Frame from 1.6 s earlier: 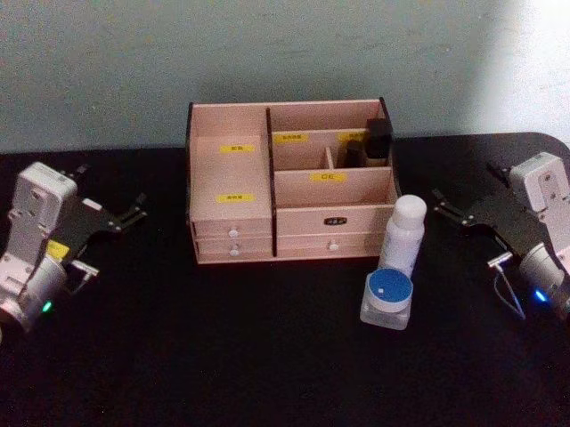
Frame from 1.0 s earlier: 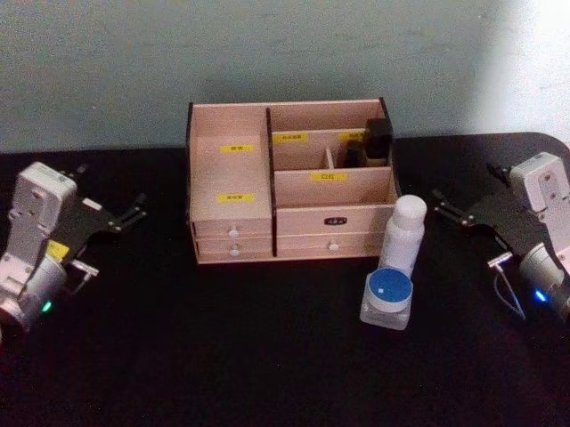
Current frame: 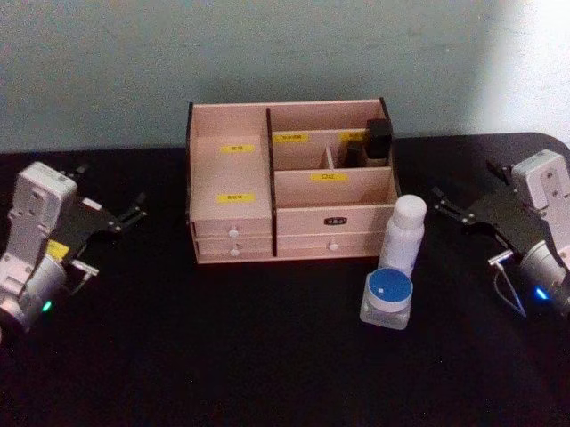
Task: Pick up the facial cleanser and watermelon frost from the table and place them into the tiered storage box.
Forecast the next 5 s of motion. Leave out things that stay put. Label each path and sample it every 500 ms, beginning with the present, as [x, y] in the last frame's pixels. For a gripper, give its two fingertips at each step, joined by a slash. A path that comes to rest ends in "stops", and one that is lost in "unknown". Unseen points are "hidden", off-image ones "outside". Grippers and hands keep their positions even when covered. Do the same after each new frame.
robot's right gripper: [439, 189]/[490, 161] [452, 188]/[506, 162] [463, 213]/[515, 184] [446, 247]/[495, 217] [411, 264]/[456, 232] [401, 264]/[445, 234] [392, 255]/[436, 226] [385, 250]/[428, 221] [383, 243]/[426, 216] [378, 240]/[421, 214] [378, 241]/[421, 215]

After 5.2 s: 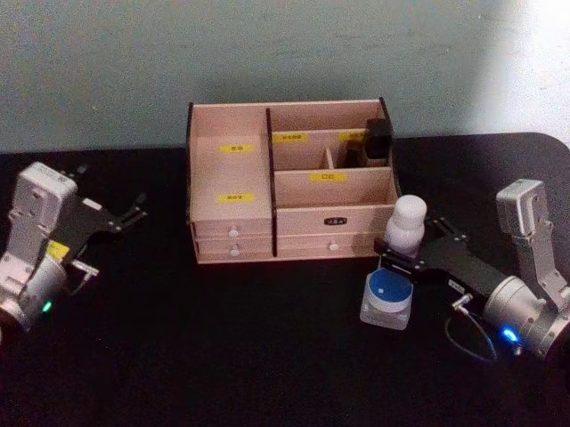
white spray bottle: [402, 241] [404, 239] [408, 236] [413, 230] [423, 204] [416, 171] [389, 154] [365, 137] [351, 122] [336, 115] [325, 112]
robot's right gripper: [379, 240]/[419, 215] [386, 235]/[411, 219] [386, 235]/[411, 219] [396, 224]/[421, 209] [404, 195]/[431, 179] [396, 164]/[423, 147] [370, 143]/[396, 126] [344, 132]/[369, 114] [331, 113]/[355, 95] [317, 111]/[341, 94] [307, 106]/[330, 89]

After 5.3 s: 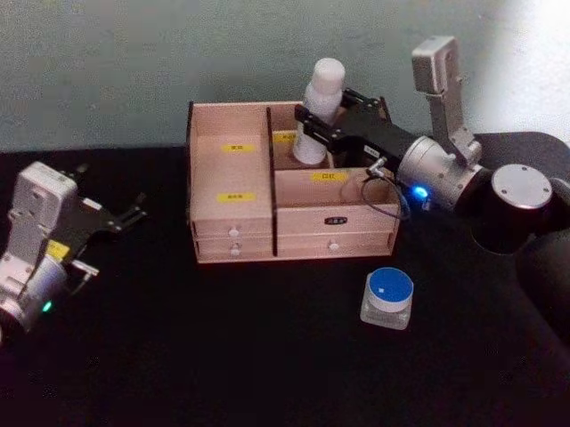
white spray bottle: [319, 111] [314, 117] [314, 123] [314, 128] [313, 132] [306, 139] stops
robot's right gripper: [300, 107]/[323, 90] [296, 113]/[319, 95] [296, 121]/[319, 103] [296, 127]/[319, 110] [297, 127]/[319, 110] [292, 131]/[325, 106] [290, 134]/[328, 104] [298, 126]/[339, 94] [337, 134]/[381, 99] [377, 190]/[418, 151] [389, 256]/[426, 216]

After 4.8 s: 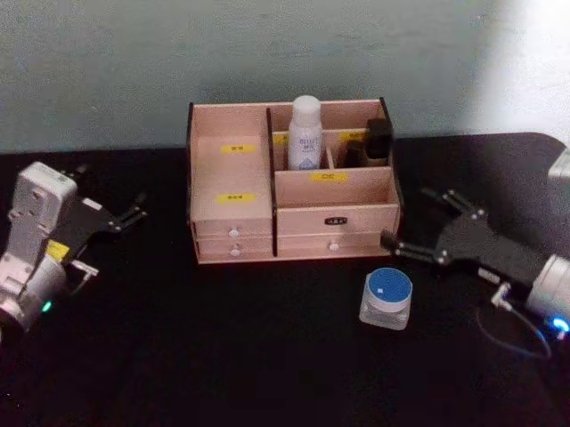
robot's right gripper: [385, 233]/[424, 193] [388, 273]/[425, 234] [383, 290]/[419, 252] [381, 299]/[416, 261] [382, 307]/[415, 268] [378, 311]/[411, 272] [378, 313]/[411, 275] [378, 312]/[411, 275] [378, 311]/[411, 274] [378, 309]/[412, 273] [382, 308]/[415, 272]

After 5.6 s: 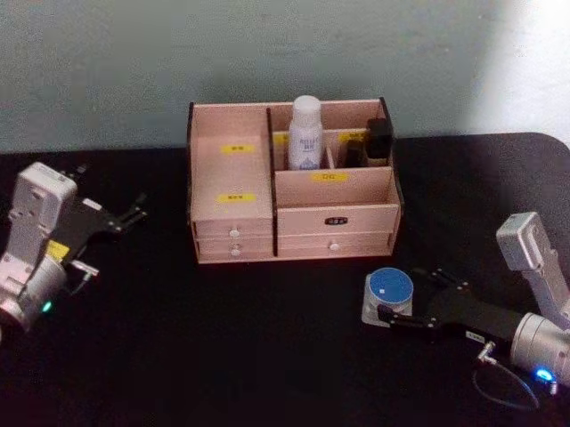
clear jar with blue lid: [387, 298] [388, 298] [388, 297] [387, 296] [384, 293] [380, 290] [371, 281] [351, 264] [320, 246] [297, 226] [278, 213]
robot's right gripper: [382, 308]/[416, 272] [382, 308]/[416, 272] [386, 301]/[409, 277] [386, 301]/[409, 277] [386, 300]/[409, 275] [384, 298]/[406, 272] [374, 285]/[394, 257] [352, 271]/[372, 241] [321, 252]/[340, 220] [299, 234]/[318, 202] [278, 219]/[296, 188]

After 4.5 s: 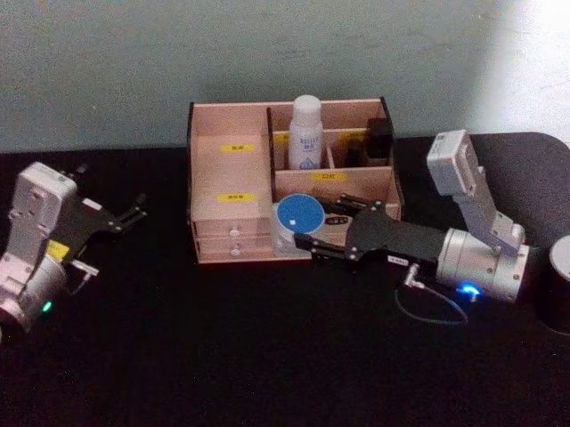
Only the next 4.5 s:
clear jar with blue lid: [297, 226] [278, 213] [259, 201] [247, 192] [240, 187] [239, 182] stops
robot's right gripper: [299, 234]/[318, 202] [278, 219]/[296, 188] [259, 207]/[277, 175] [247, 197]/[264, 166] [241, 192]/[257, 162] [239, 187]/[256, 158] stops

